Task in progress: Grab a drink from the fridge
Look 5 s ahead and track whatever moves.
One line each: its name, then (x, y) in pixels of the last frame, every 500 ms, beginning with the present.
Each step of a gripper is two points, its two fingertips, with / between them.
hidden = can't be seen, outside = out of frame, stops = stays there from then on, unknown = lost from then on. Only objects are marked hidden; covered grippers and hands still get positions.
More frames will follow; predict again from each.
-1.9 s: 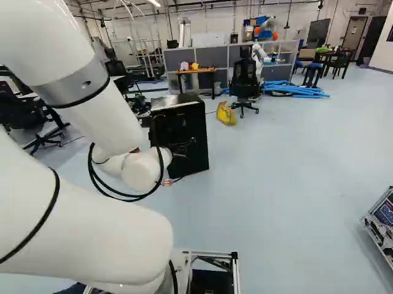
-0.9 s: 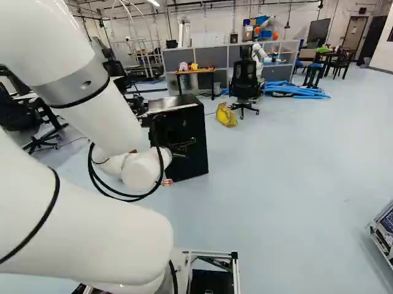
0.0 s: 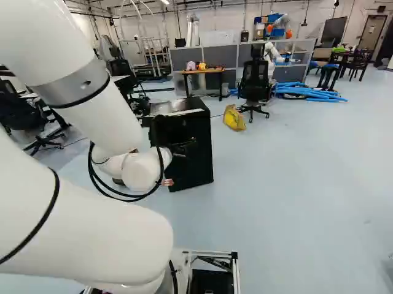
black mini fridge door: (184, 154) (193, 159) (202, 162) (213, 165) (218, 170) stops

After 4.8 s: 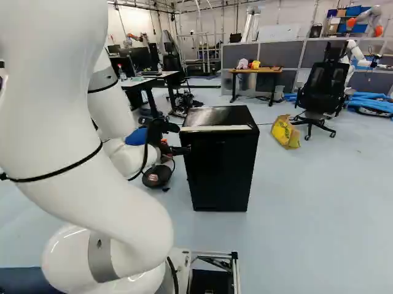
black gripper with orange fingertips: (190, 147)/(165, 140) (192, 146)/(168, 139) (194, 145)/(172, 138) (195, 143)/(175, 137) (196, 142)/(176, 135) (197, 142)/(178, 134) (198, 142)/(179, 133) (199, 142)/(180, 133) (201, 145)/(182, 134) (202, 151)/(185, 138) (204, 158)/(187, 144)

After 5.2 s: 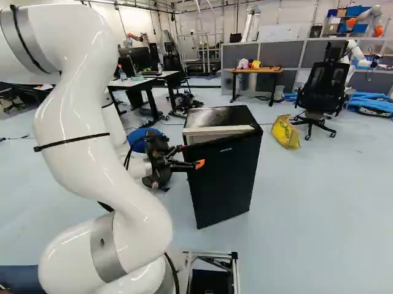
black mini fridge door: (223, 179) (225, 183) (229, 186) (233, 189) (237, 191) (241, 194) (246, 196) (253, 198) (260, 200) (268, 201) (275, 201)
black gripper with orange fingertips: (204, 161)/(187, 146) (208, 171)/(192, 153) (211, 181)/(202, 159) (215, 192)/(213, 165) (218, 201)/(223, 171) (220, 207)/(233, 177) (225, 210)/(244, 180) (233, 207)/(256, 179) (241, 205)/(268, 179) (250, 202)/(279, 178) (257, 200)/(288, 179)

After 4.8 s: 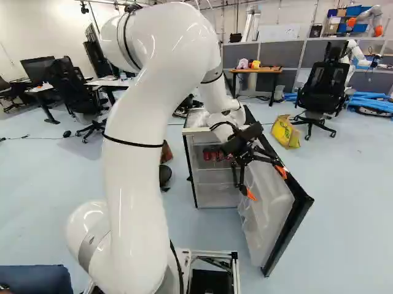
black gripper with orange fingertips: (255, 200)/(286, 178) (259, 201)/(288, 179) (265, 204)/(288, 177) (270, 200)/(282, 170) (268, 190)/(268, 161) (266, 180)/(254, 153) (251, 167)/(232, 145) (241, 157)/(215, 142) (229, 154)/(204, 144) stops

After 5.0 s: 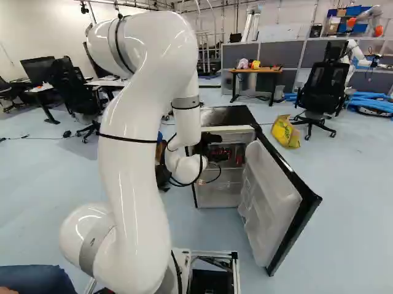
black gripper with orange fingertips: (229, 151)/(204, 147) (228, 153)/(203, 150) (225, 156)/(201, 154) (225, 160)/(201, 159) (226, 165)/(201, 163) (228, 169)/(203, 166) (228, 168)/(204, 166) (229, 165)/(206, 163) (230, 164)/(207, 161) stops

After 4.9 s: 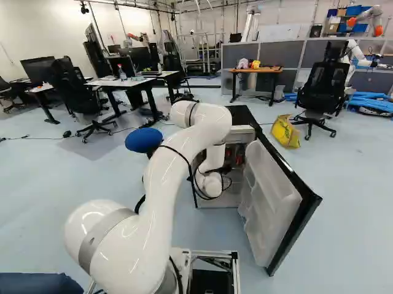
black gripper with orange fingertips: (231, 162)/(208, 160) (230, 160)/(208, 158) (229, 159)/(209, 157) (226, 158)/(211, 157) (223, 157)/(214, 157) stops

